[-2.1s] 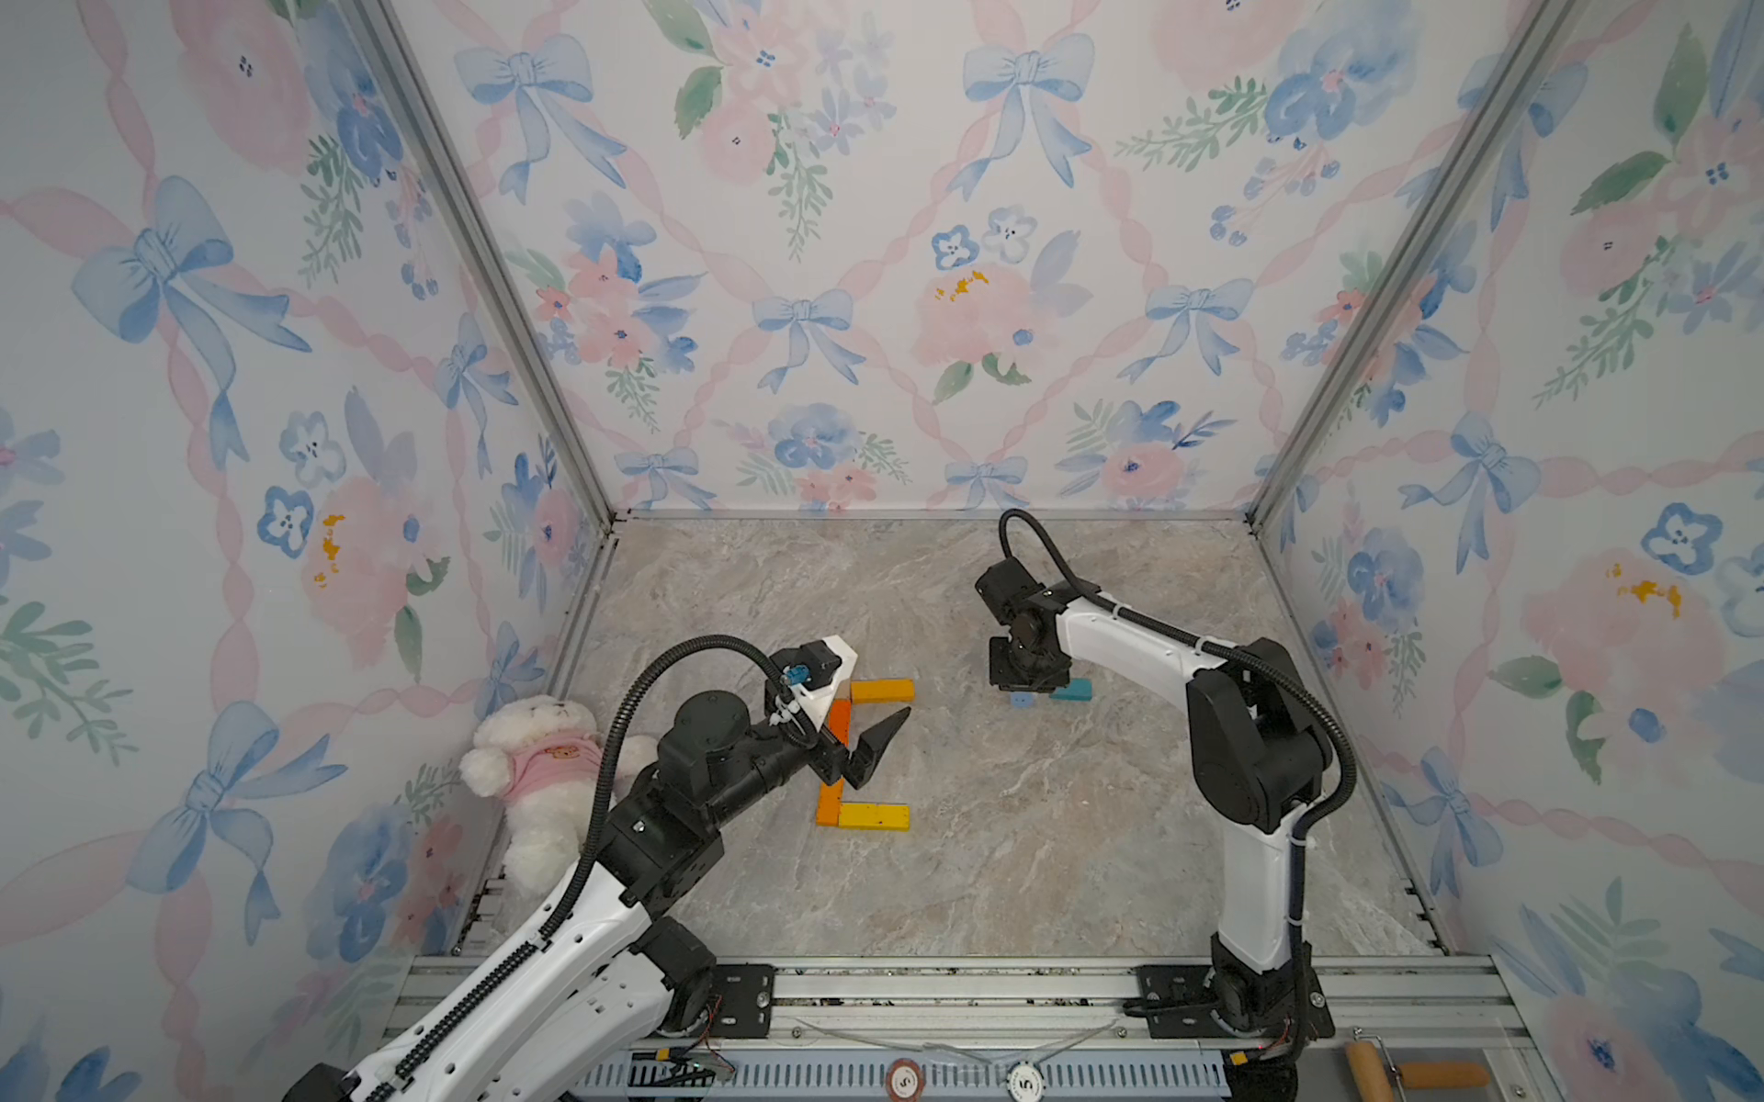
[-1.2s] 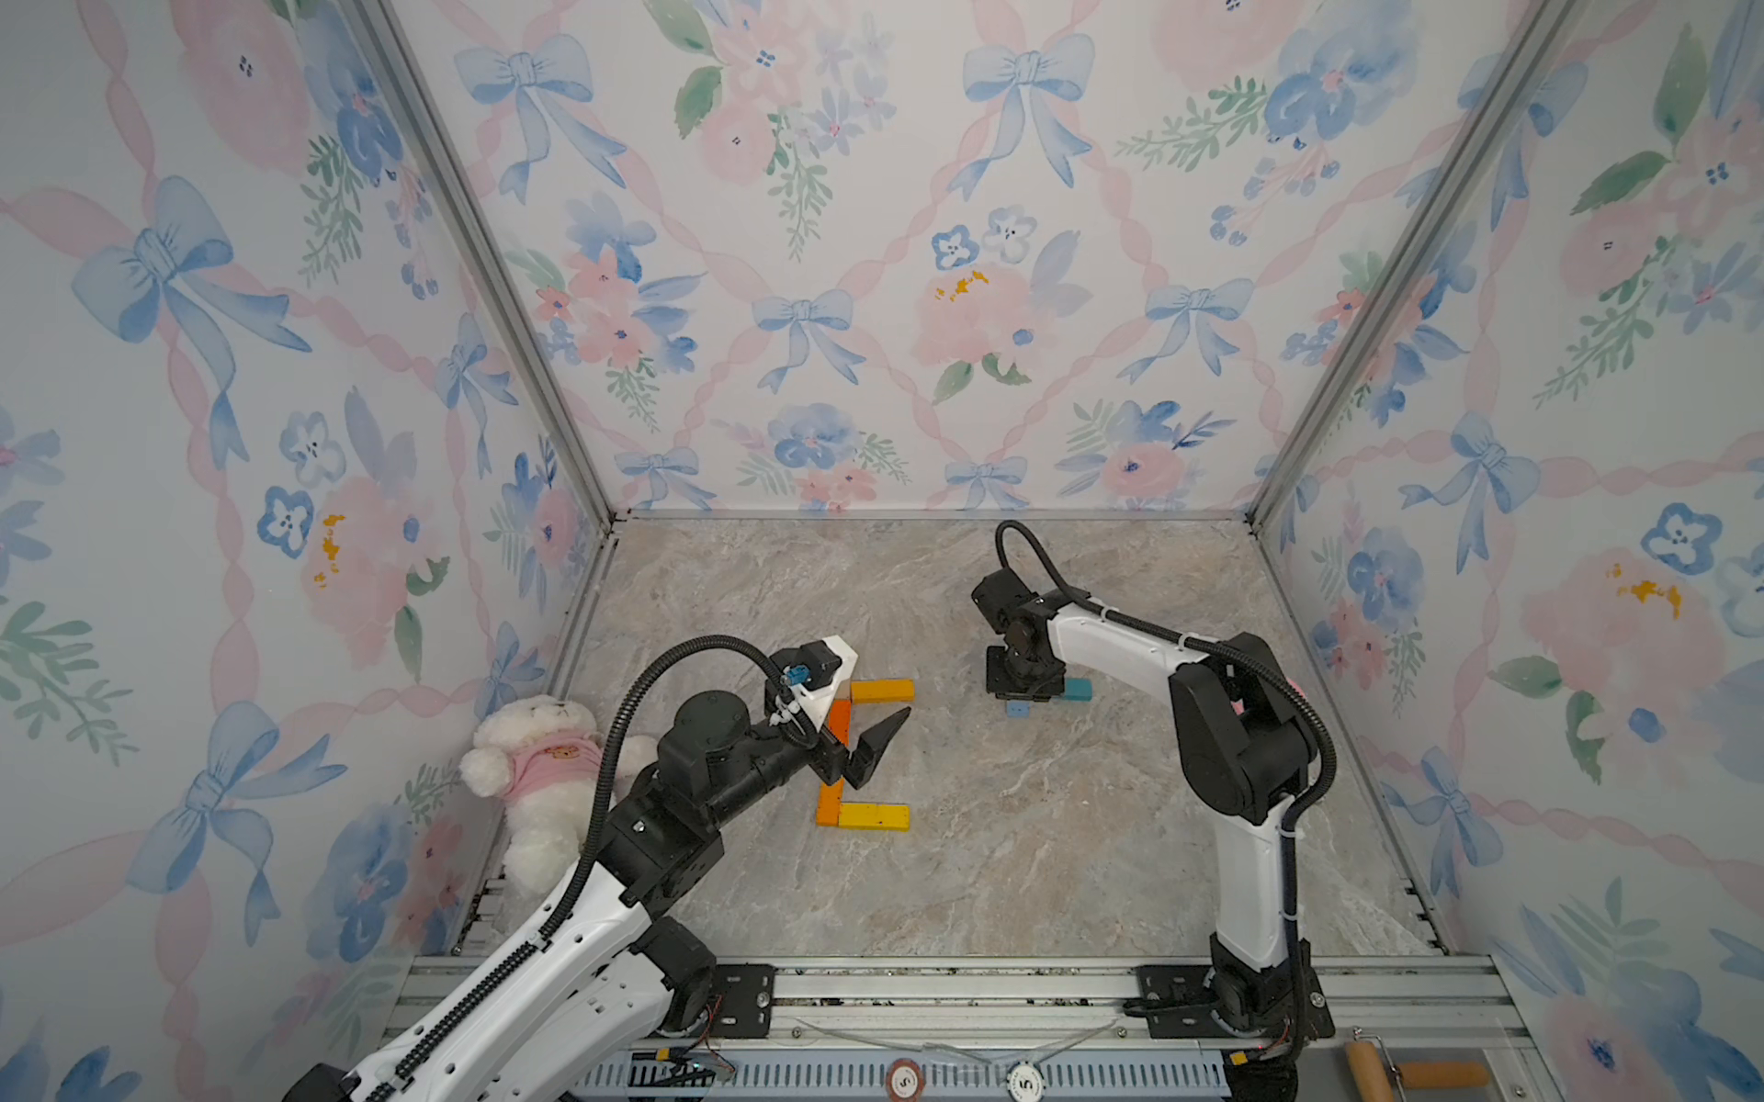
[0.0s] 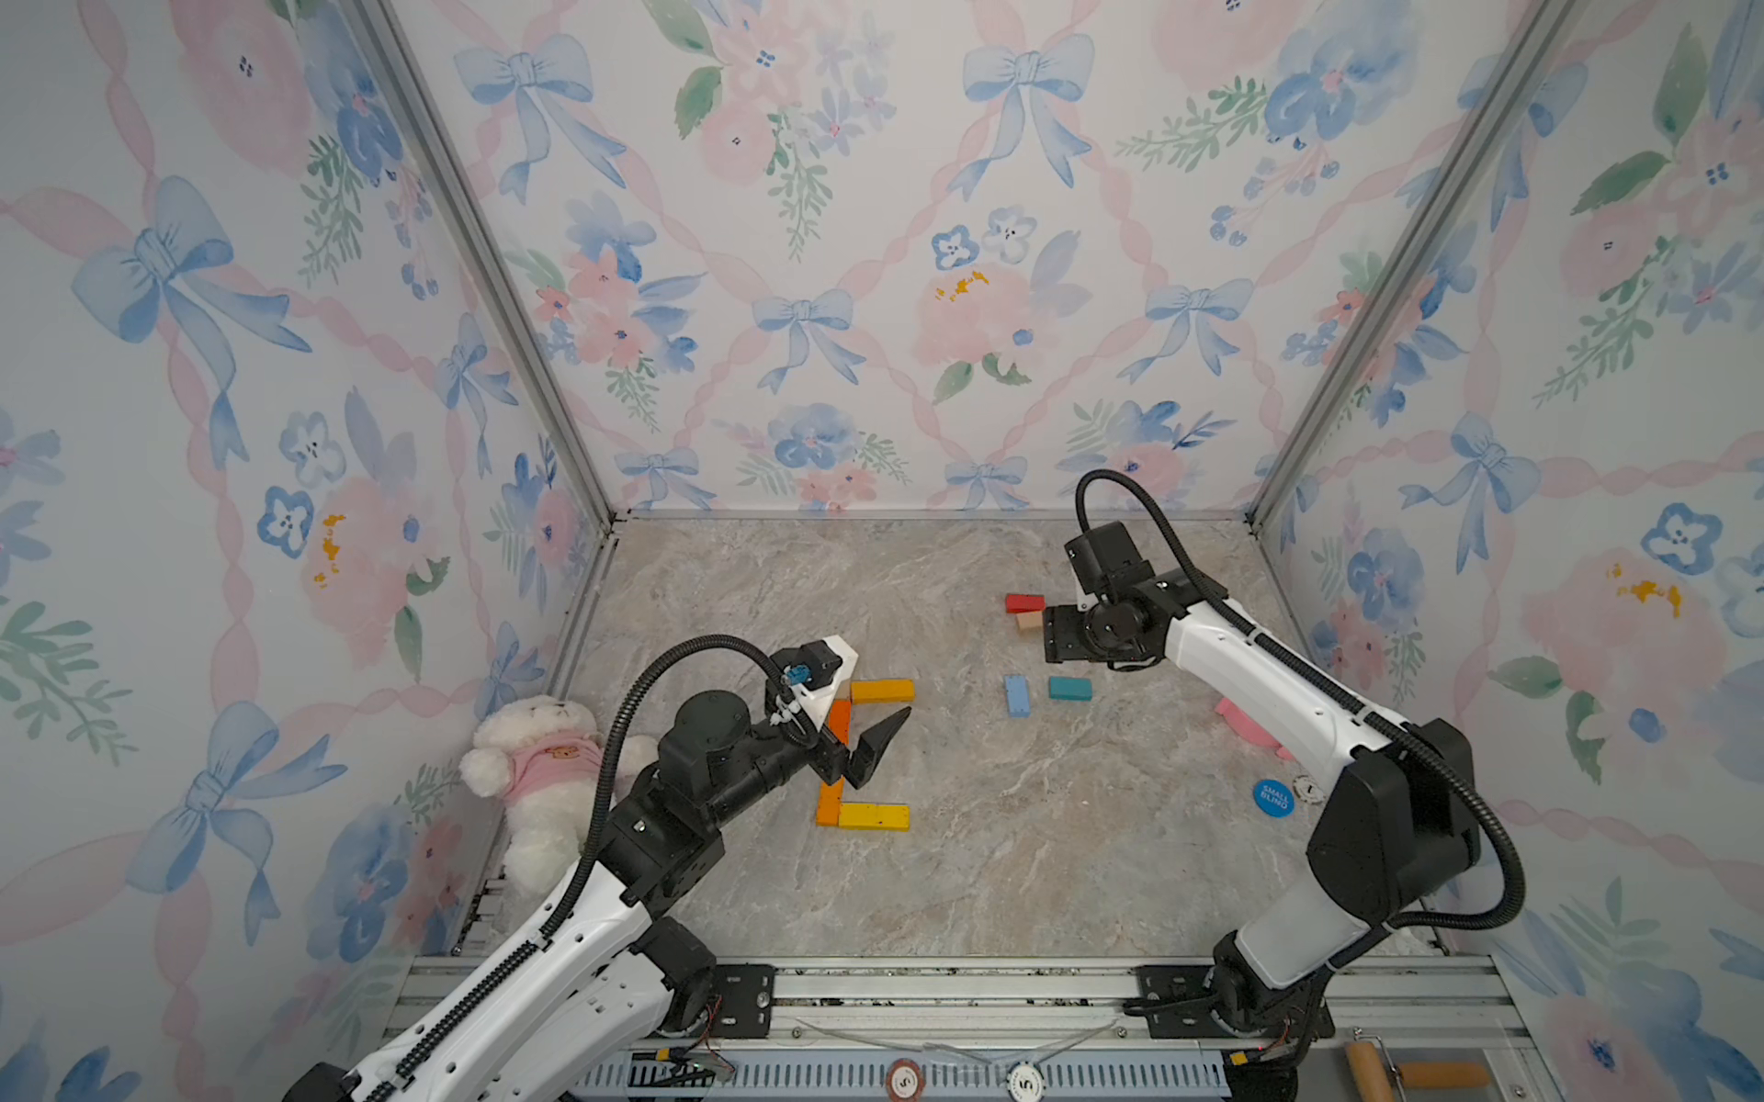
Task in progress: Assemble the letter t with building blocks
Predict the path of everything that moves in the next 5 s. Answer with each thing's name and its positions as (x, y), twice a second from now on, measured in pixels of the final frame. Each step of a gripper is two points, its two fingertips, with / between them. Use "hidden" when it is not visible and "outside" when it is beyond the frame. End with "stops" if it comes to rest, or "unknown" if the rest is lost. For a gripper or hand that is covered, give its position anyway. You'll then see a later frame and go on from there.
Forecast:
robot's right gripper: (1048, 641)/(1103, 640) (1102, 652)/(1114, 655) (1084, 661)/(1090, 662) (1078, 660)/(1084, 662) (1073, 671)/(1079, 672) (1071, 690)/(1077, 691) (1059, 708)/(1079, 712) (1035, 715)/(1080, 709) (1044, 722)/(1079, 715) stops

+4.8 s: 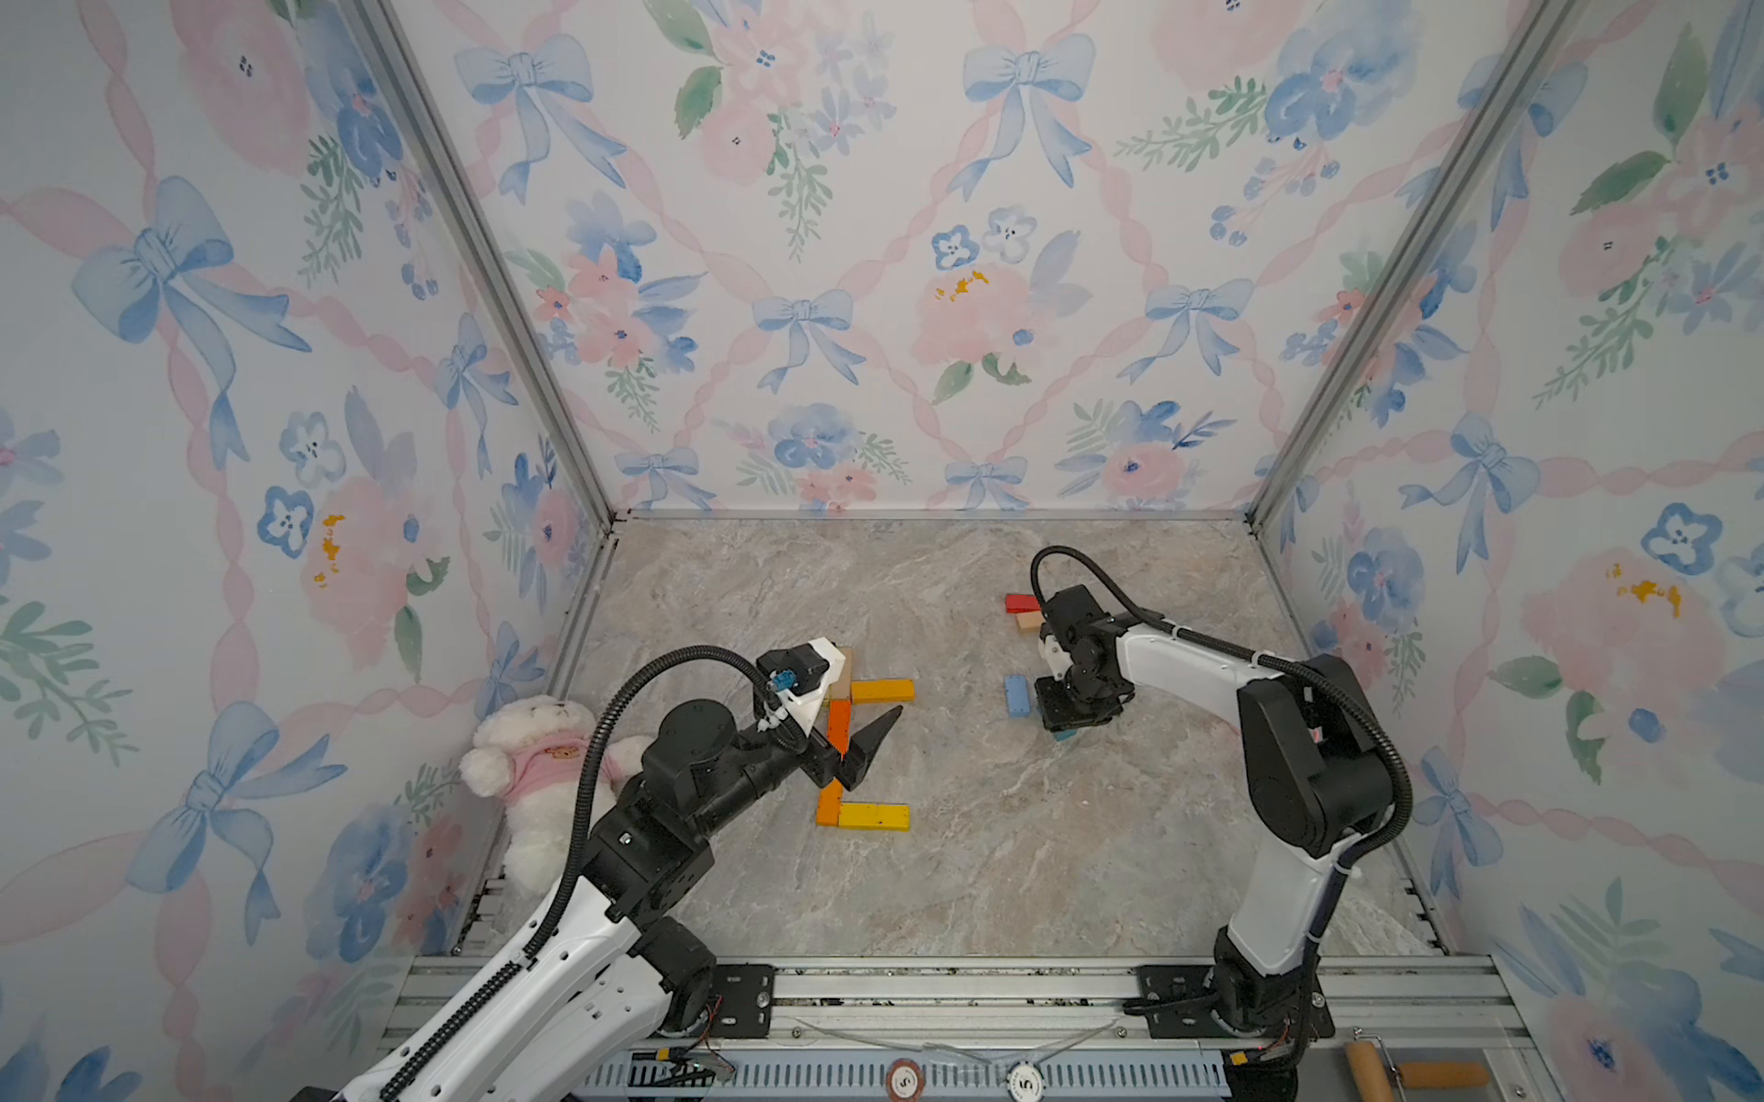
teal block: (1056, 719) hidden hidden (995, 689) (987, 697) stops
robot's right gripper: (1046, 725)/(1071, 721) (1055, 721)/(1075, 718) (1019, 683)/(1034, 669) (995, 702)/(1001, 682) (990, 708)/(990, 688) (989, 709)/(987, 689) (990, 714)/(988, 694) stops

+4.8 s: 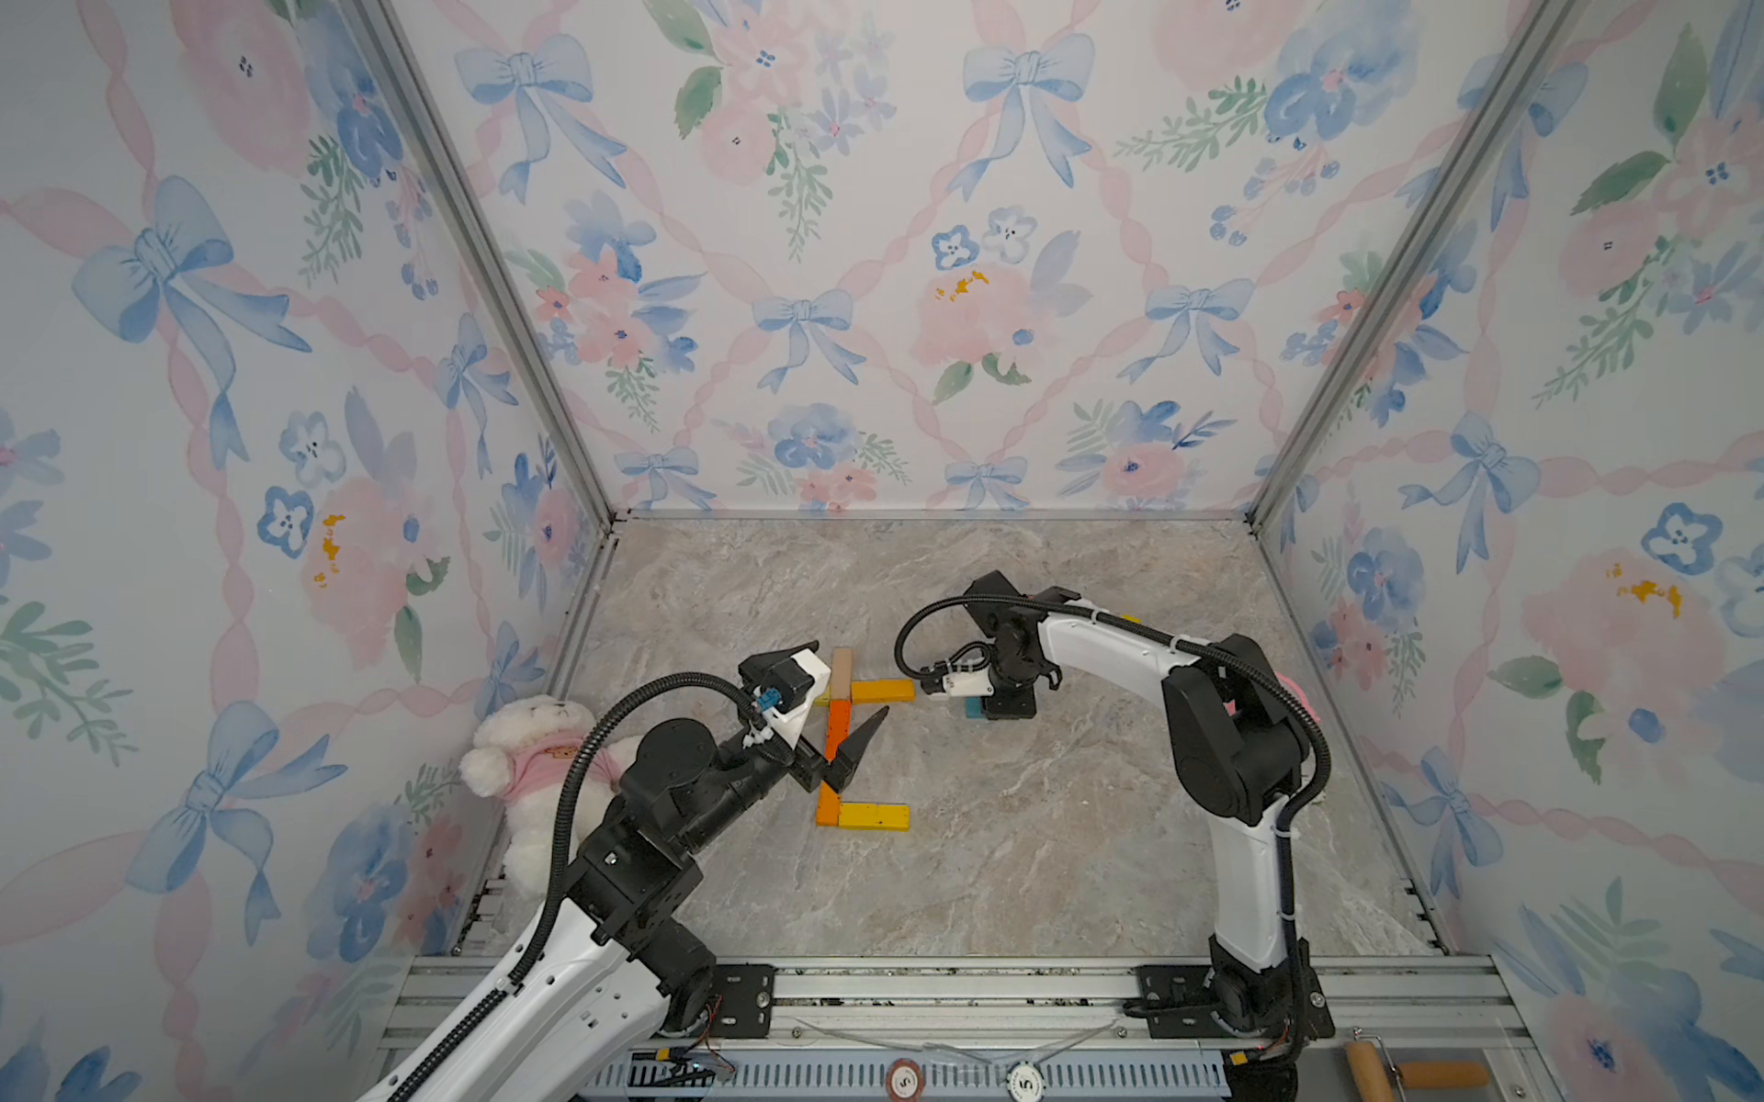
robot's right gripper: (994, 718)/(991, 697) (993, 723)/(990, 686) (980, 709)/(981, 652) (995, 579)/(1037, 539) (1074, 572)/(1128, 567) (1063, 596)/(1106, 594) (1057, 609)/(1095, 607) (1058, 613)/(1091, 612) (1060, 623)/(1089, 621) stops

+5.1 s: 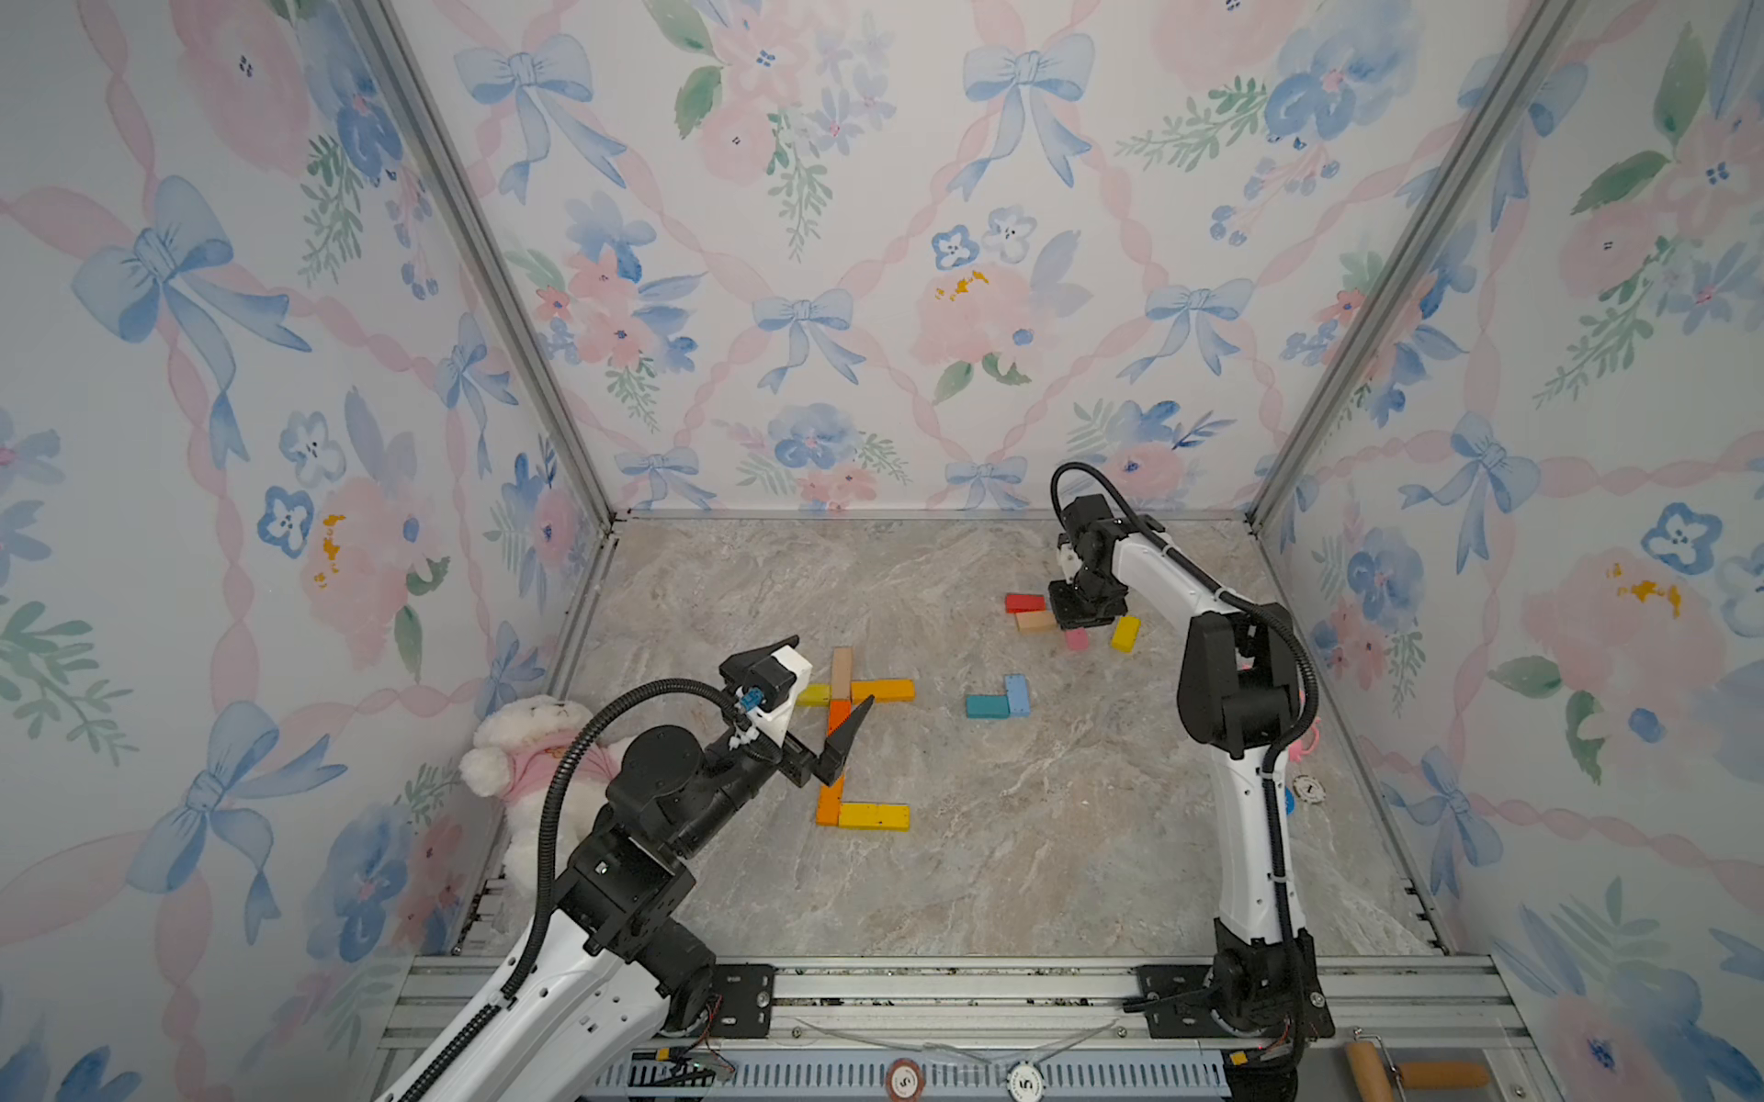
pink block: (1078, 634) (1082, 644) (1085, 654) (1076, 675) (1067, 696) (1062, 703) stops
robot's right gripper: (1065, 626)/(1082, 624) (1075, 639)/(1091, 634) (1069, 653)/(1083, 642) (1063, 686)/(1069, 670) (1061, 707)/(1061, 689) (1056, 711)/(1053, 692) (1052, 716)/(1048, 698) (1047, 716)/(1044, 698) (1043, 714)/(1039, 696) stops

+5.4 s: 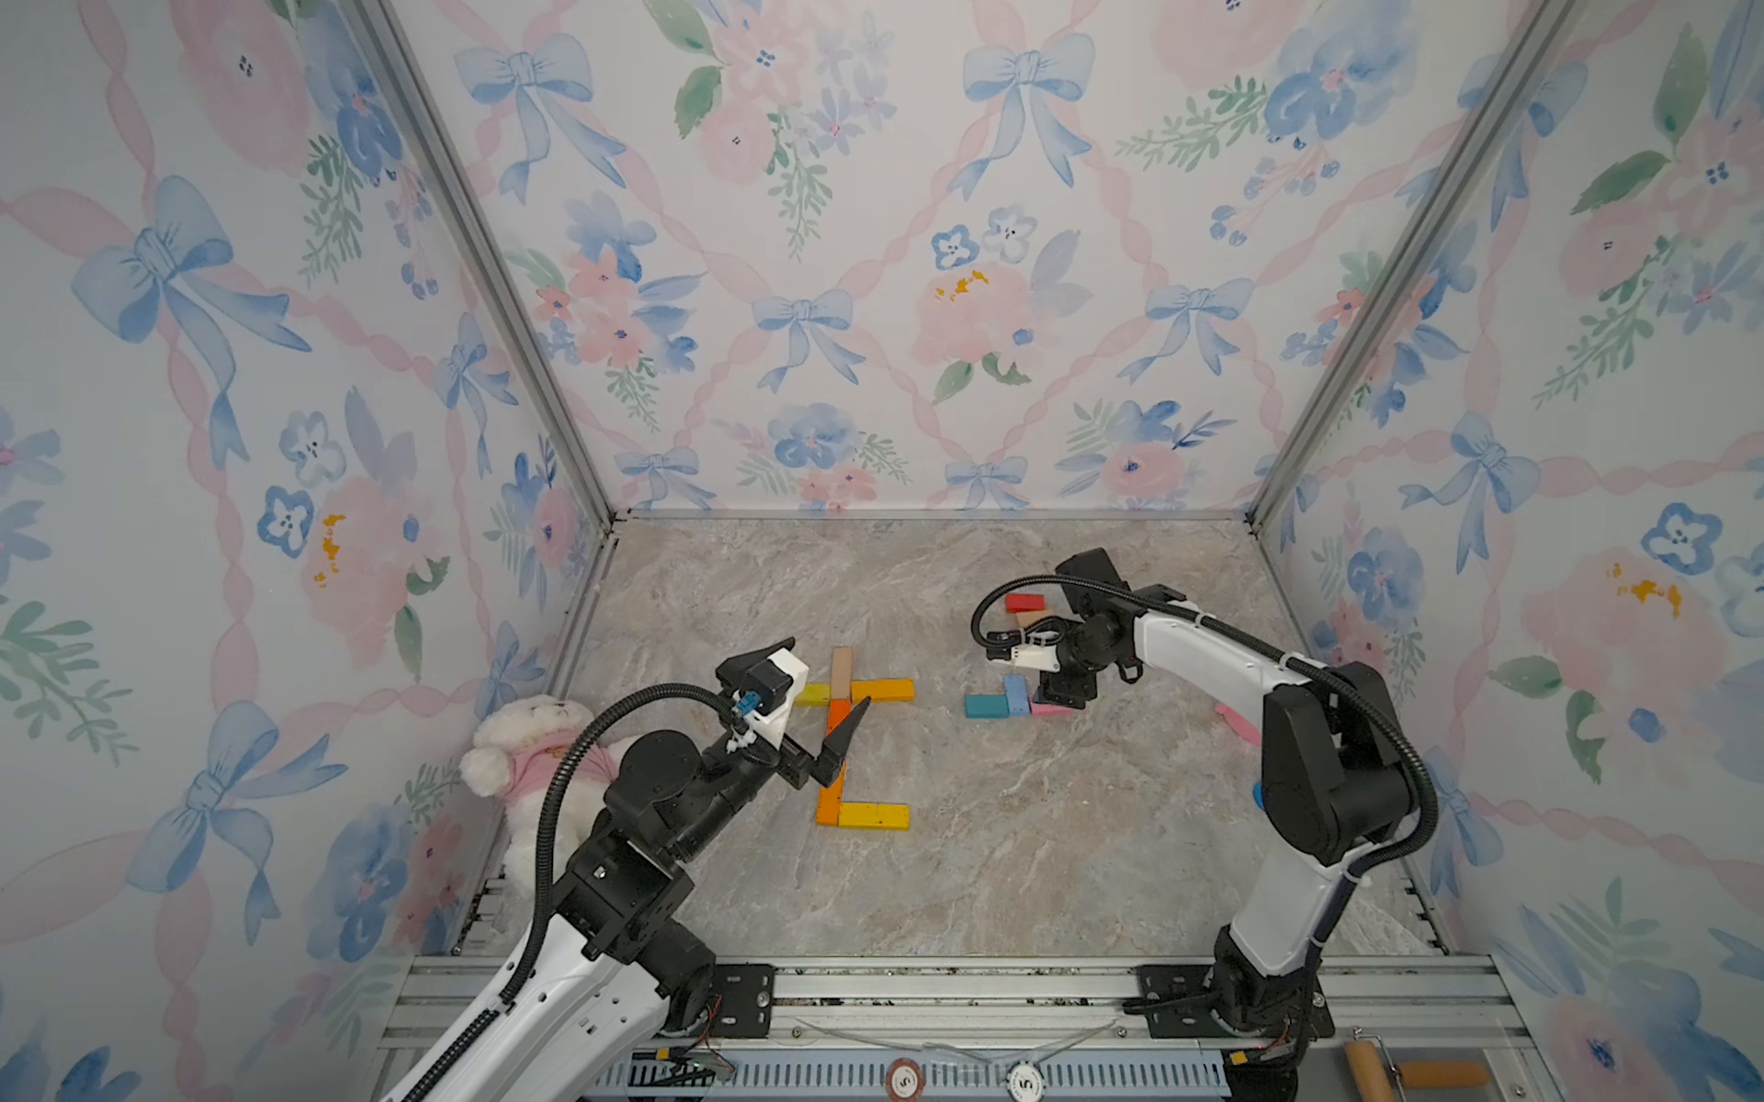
robot's right gripper: (1037, 702)/(1037, 655) (1060, 614)/(1086, 578) (1165, 530)/(1209, 538) (1143, 572)/(1181, 583) (1120, 598)/(1154, 607) (1113, 612)/(1145, 619) (1113, 613)/(1144, 620) (1111, 620)/(1141, 627) (1114, 624)/(1138, 630) stops

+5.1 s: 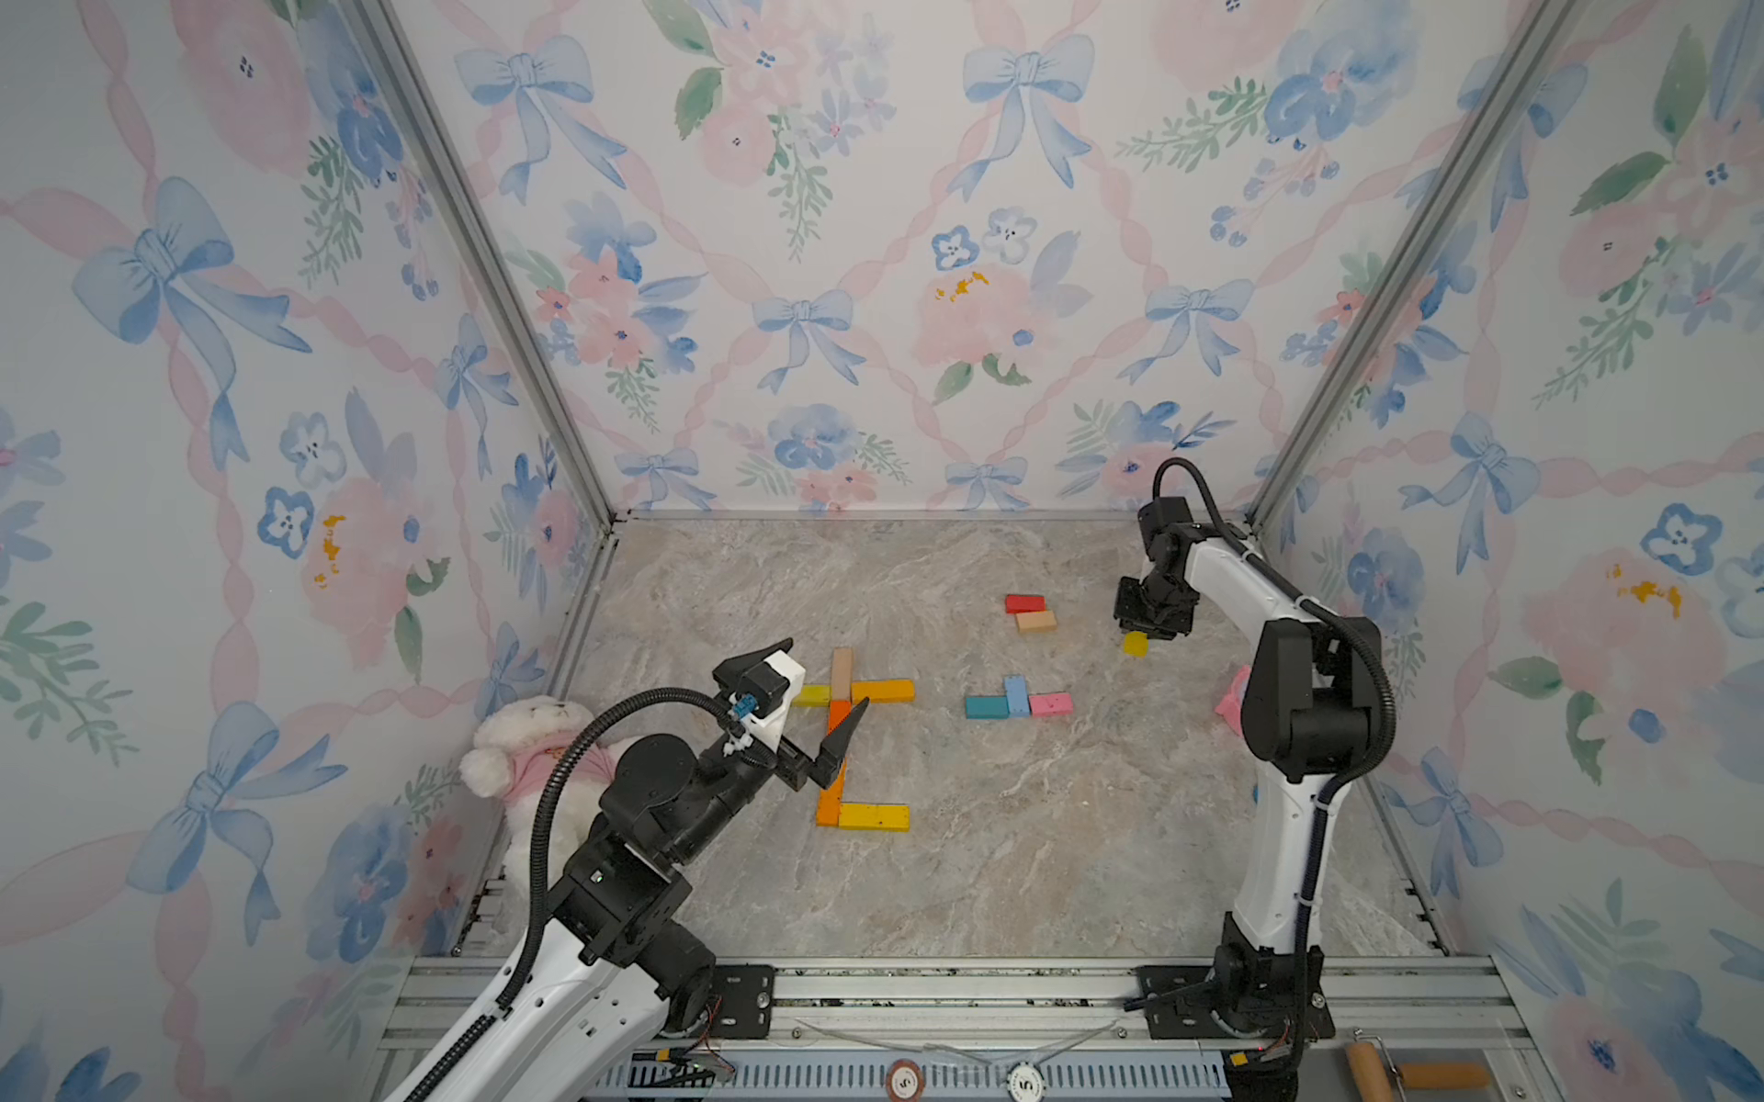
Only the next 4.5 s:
short yellow block: (1136, 639) (1127, 669) (1089, 727) (1042, 758) (1031, 752) (1025, 747) stops
robot's right gripper: (1124, 629)/(1144, 634) (1112, 658)/(1134, 662) (1073, 718)/(1095, 720) (1026, 750)/(1048, 750) (1016, 746)/(1037, 746) (1012, 741)/(1033, 740) stops

